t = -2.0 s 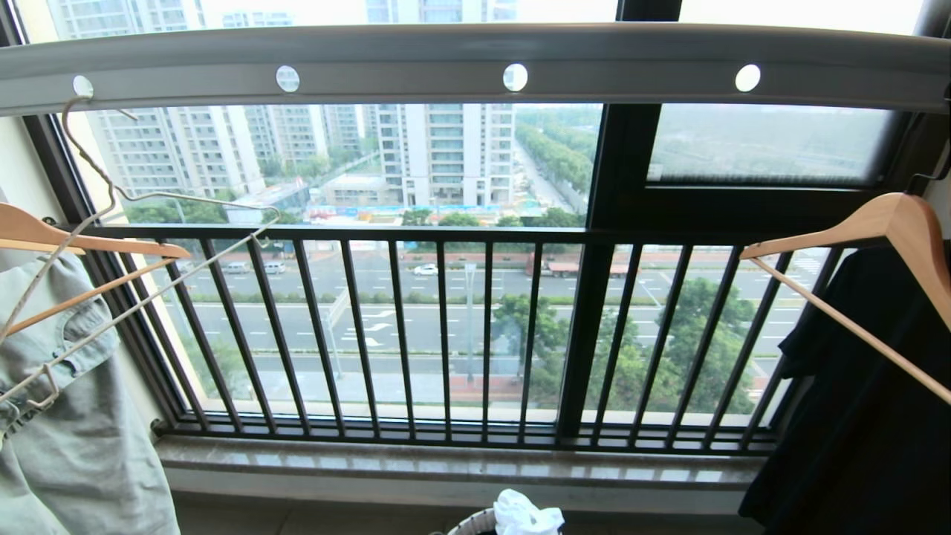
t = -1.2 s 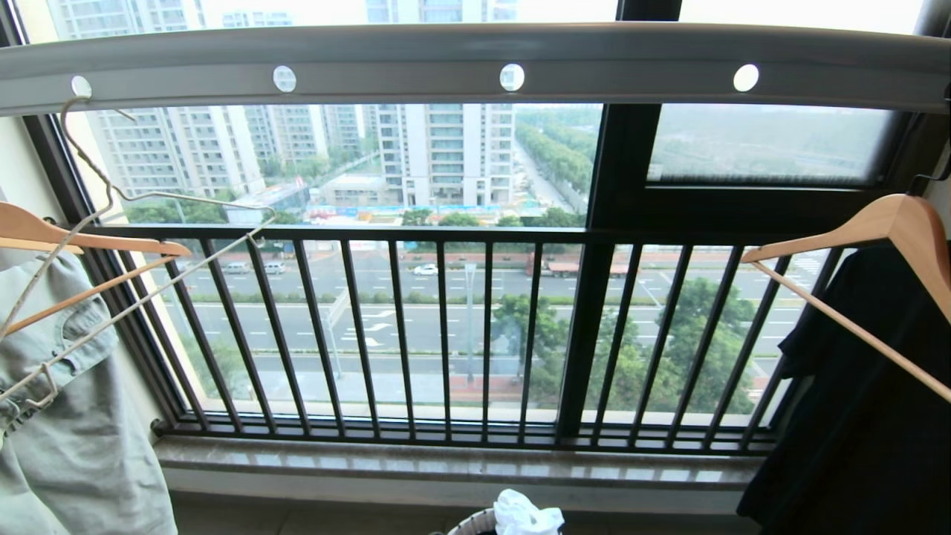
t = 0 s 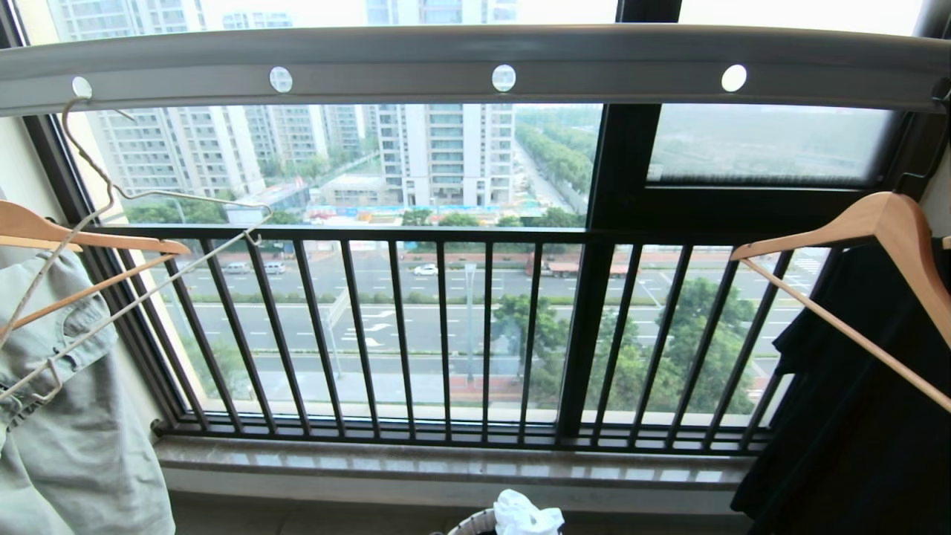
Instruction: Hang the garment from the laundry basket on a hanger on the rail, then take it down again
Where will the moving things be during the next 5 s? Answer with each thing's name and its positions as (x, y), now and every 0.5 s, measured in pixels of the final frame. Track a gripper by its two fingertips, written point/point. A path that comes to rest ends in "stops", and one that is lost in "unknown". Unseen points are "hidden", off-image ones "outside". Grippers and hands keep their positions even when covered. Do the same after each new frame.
robot's left gripper: outside outside outside outside outside/(31, 241) outside/(77, 244) (50, 261)/(125, 263) (69, 265)/(142, 266) (89, 265)/(136, 267) (109, 264)/(113, 265) (97, 254)/(102, 255)

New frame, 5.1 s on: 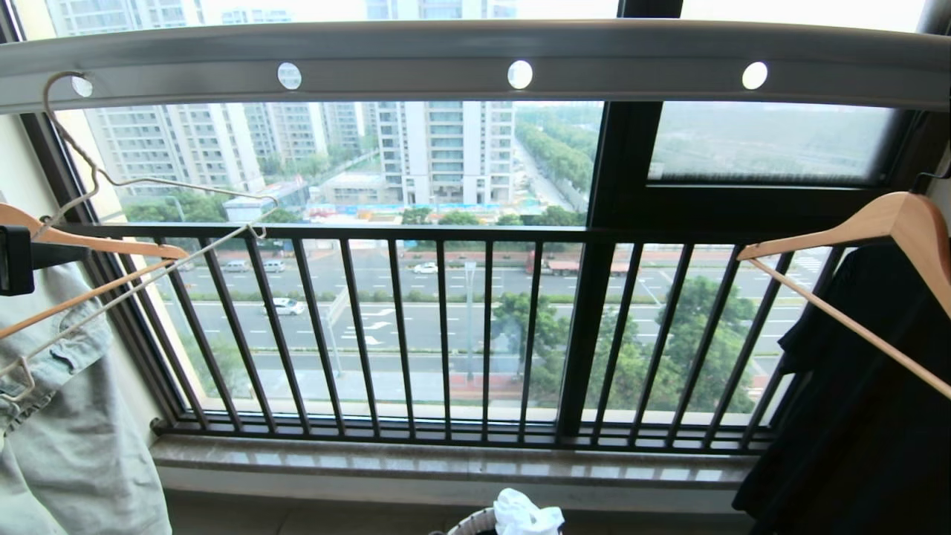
beige wire hanger: (101, 247) (90, 231) (79, 215) (68, 199) (101, 198) (213, 280) (345, 389) (371, 423) (360, 412) (333, 382) (319, 365)
robot's left gripper: (95, 253)/(100, 253) (84, 248)/(89, 249) (55, 234)/(61, 234) (29, 218)/(35, 218) (50, 220)/(56, 221) (189, 301)/(192, 304) (280, 429)/(280, 437) (312, 456)/(312, 463) (312, 435)/(313, 441) (298, 405)/(299, 410) (290, 388)/(291, 393)

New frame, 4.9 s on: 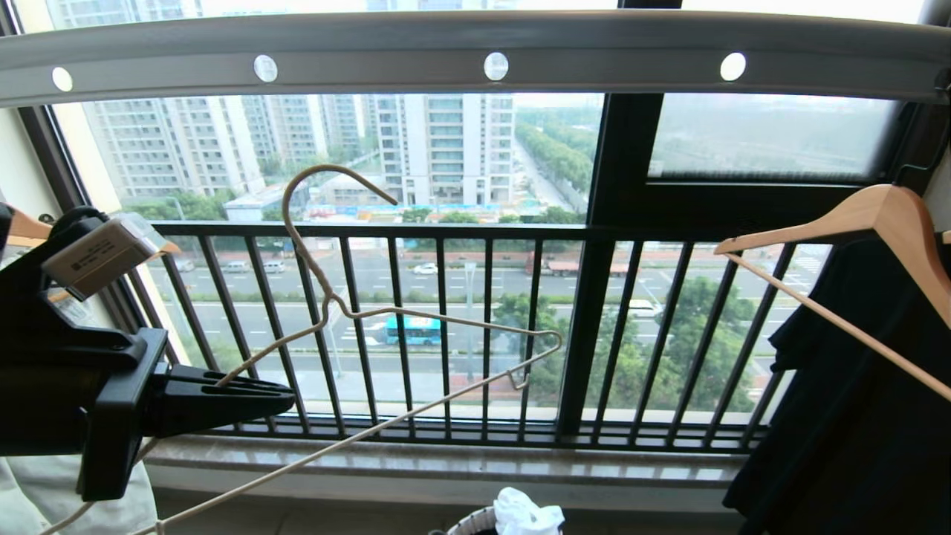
white shirt: (526, 531) (527, 526) (528, 522) (528, 516) (528, 507) (528, 493) (529, 478) (529, 465) (530, 455) (531, 450) (532, 447)

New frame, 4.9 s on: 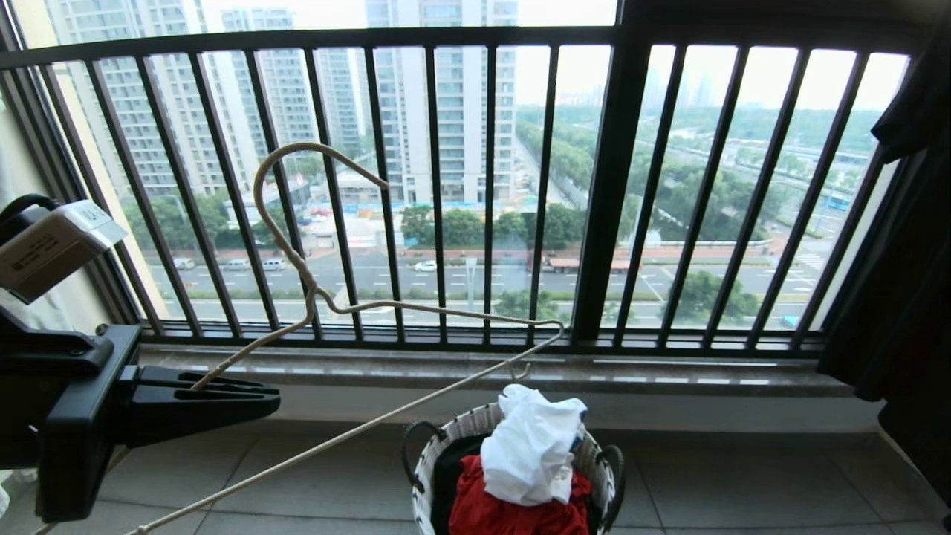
beige wire hanger: (306, 355) (305, 353) (304, 352) (302, 351) (300, 350) (300, 352) (302, 357) (270, 312) (235, 266) (215, 246) (206, 232)
white shirt: (532, 447) (533, 439) (535, 426) (539, 413) (544, 400) (547, 391) stops
robot's left gripper: (277, 389)/(277, 394) (274, 388)/(275, 393) (273, 388)/(274, 394) (261, 387)/(261, 393) (264, 390)/(265, 396) (274, 389)/(274, 395) (275, 395)/(276, 400) (243, 359)/(243, 364) (210, 314)/(210, 318) (196, 292)/(195, 295) (191, 269)/(192, 271)
robot's right gripper: outside outside outside outside outside outside outside outside outside (865, 429)/(866, 428) (700, 378)/(703, 377)

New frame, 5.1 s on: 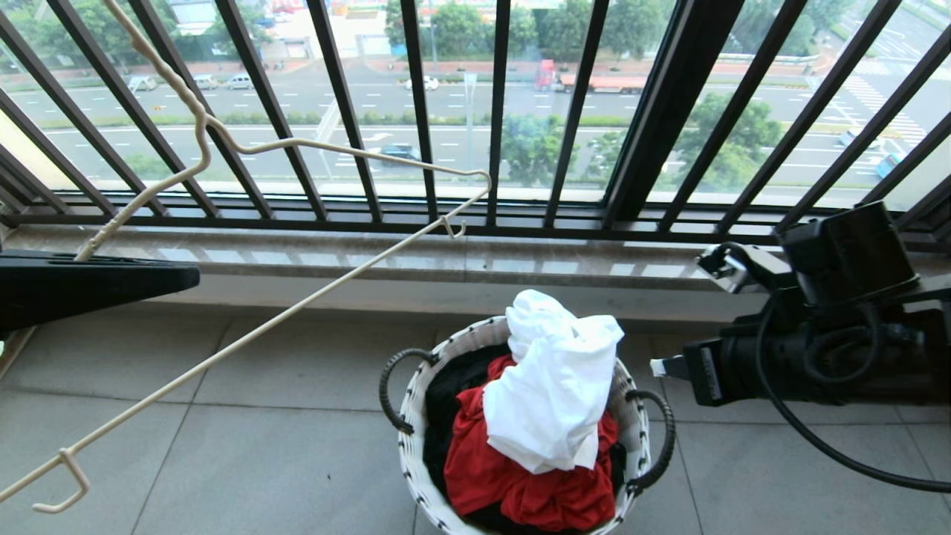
white shirt: (550, 385) (549, 385) (545, 386) (543, 388) (539, 400) (536, 422) (538, 436) stops
robot's right gripper: (660, 373)/(675, 369) (581, 361)/(627, 347) (539, 369)/(593, 353) (546, 388)/(567, 379) (542, 400)/(544, 399) (535, 475)/(536, 474) (539, 533)/(545, 528) outside/(585, 506) (563, 481)/(607, 446) (553, 391)/(554, 390) (523, 367)/(527, 364)

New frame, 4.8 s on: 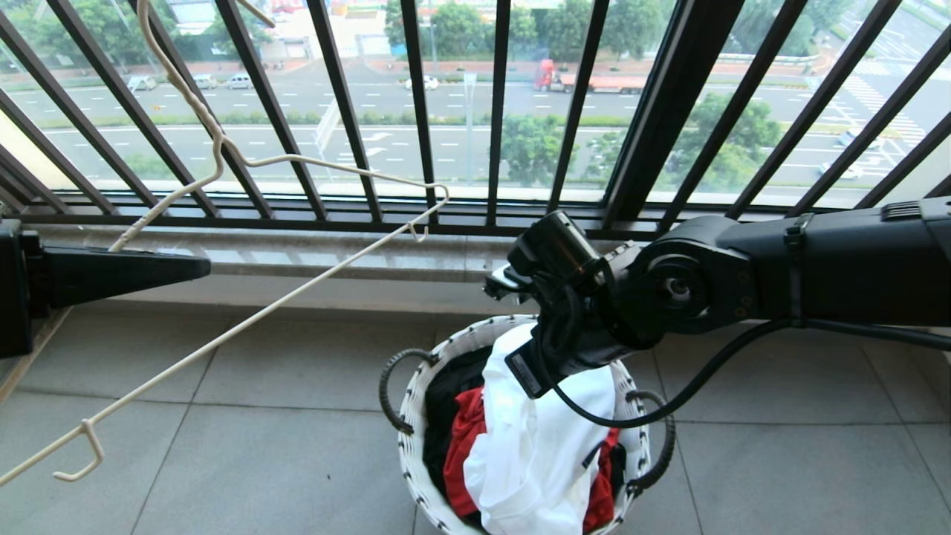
robot's right gripper: (528, 371)/(530, 370) (520, 377)/(540, 350) (526, 398)/(555, 349) (536, 362)/(573, 311) (528, 337)/(573, 287) (520, 362)/(562, 310) (511, 363)/(553, 311) (515, 355)/(557, 305) (519, 350)/(559, 301) (530, 333)/(549, 311) (539, 293)/(540, 292)

